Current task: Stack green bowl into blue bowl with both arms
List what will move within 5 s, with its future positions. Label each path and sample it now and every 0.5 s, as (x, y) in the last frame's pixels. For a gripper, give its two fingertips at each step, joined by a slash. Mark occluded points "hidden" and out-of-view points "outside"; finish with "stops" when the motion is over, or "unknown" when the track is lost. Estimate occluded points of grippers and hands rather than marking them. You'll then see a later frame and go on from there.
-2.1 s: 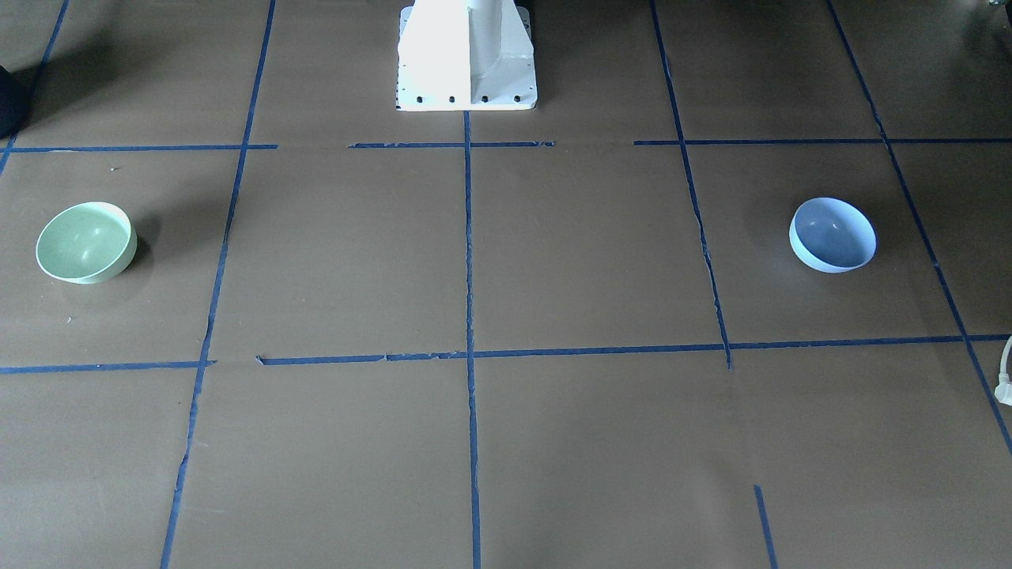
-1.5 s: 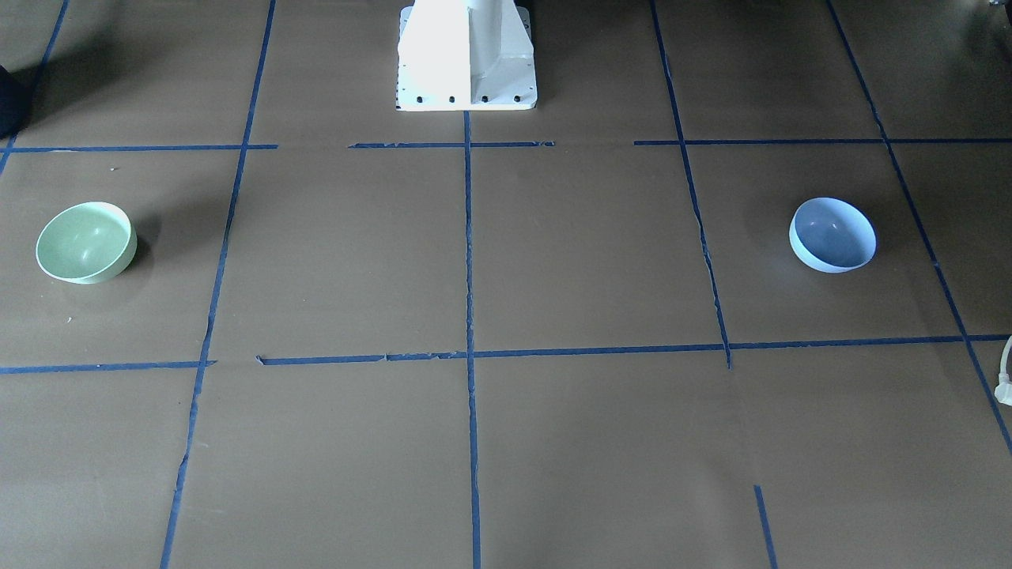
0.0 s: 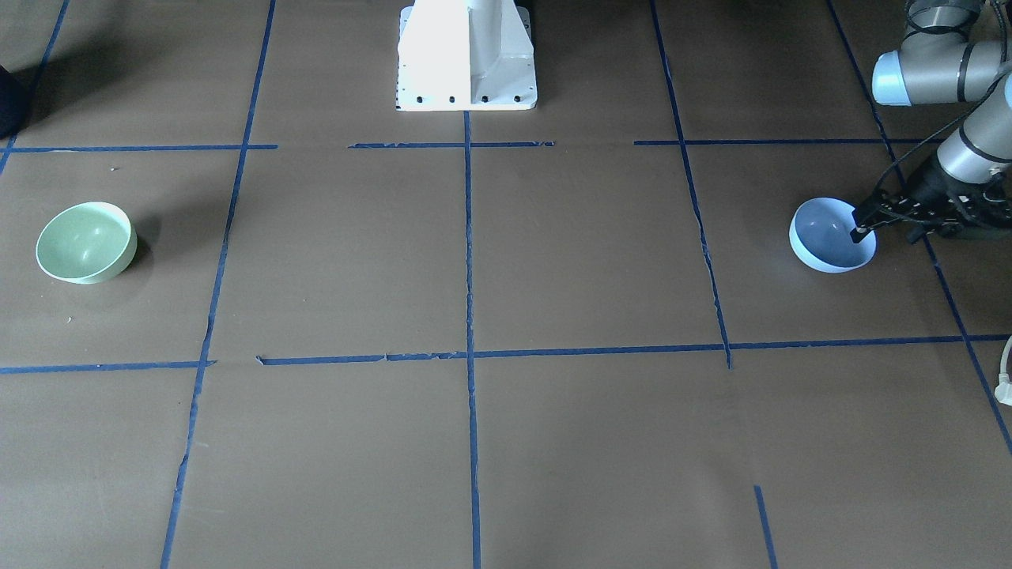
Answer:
blue bowl: (832, 236) (824, 238) (806, 240) (666, 243) (525, 245) (483, 246) (470, 247) stops
robot's left gripper: (904, 239)/(854, 237) (876, 242)/(840, 242) (848, 239)/(845, 239) (762, 240)/(760, 241) (565, 233)/(562, 233) (513, 235)/(511, 235) (524, 233)/(506, 235) (666, 249)/(612, 246) (951, 257)/(884, 244) outside outside
robot's right gripper: outside outside outside outside outside outside outside outside (1, 231)/outside (49, 231)/outside (64, 245)/(15, 250)

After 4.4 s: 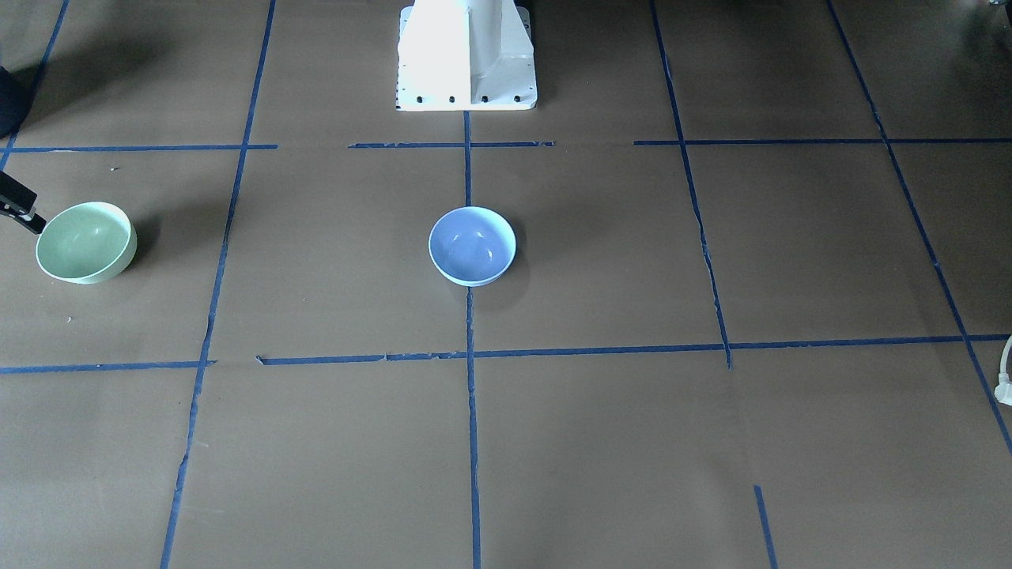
green bowl: (87, 243) (87, 243) (87, 243) (144, 242) (254, 239) (364, 235) (469, 225) (473, 231) (472, 235) stops
robot's right gripper: (42, 231)/outside (62, 244)/(12, 250) (73, 246)/(35, 250) (67, 250)/(64, 250) (139, 263)/(137, 263) (330, 233)/(327, 233) (442, 217)/(439, 216) (442, 221)/(440, 220) (441, 227)/(435, 225) (436, 247)/(395, 237) (269, 299)/(204, 293)

